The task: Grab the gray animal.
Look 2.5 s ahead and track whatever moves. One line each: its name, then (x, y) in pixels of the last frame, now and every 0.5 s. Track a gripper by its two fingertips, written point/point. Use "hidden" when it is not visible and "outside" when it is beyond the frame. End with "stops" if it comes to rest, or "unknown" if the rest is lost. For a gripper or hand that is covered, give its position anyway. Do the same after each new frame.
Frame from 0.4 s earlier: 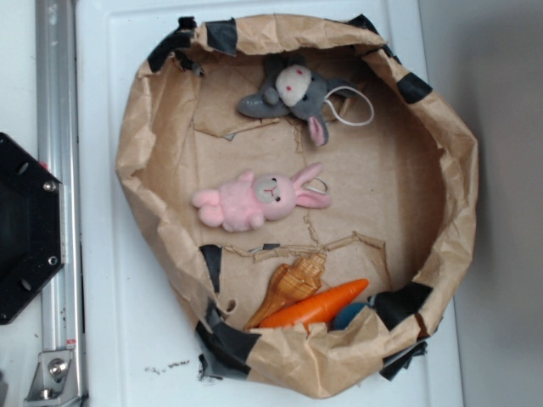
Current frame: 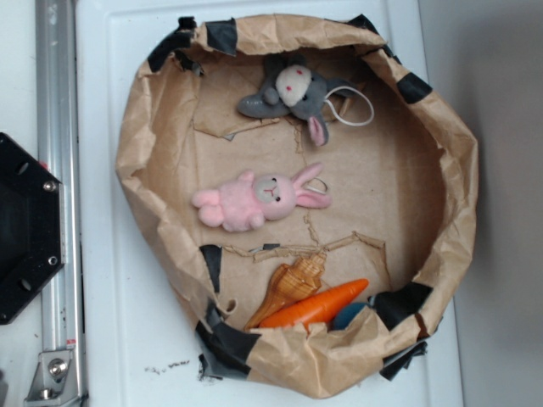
gray plush animal: (289, 93) (289, 93) (289, 93) (314, 77) (323, 81) (316, 102)
pink plush bunny: (255, 199) (255, 199) (255, 199) (254, 173) (257, 166) (249, 190)
robot's right gripper: outside (232, 139)/(219, 244) (311, 98)/(283, 179) (314, 40)/(286, 118) (319, 45)/(296, 108) (317, 113)/(295, 164)

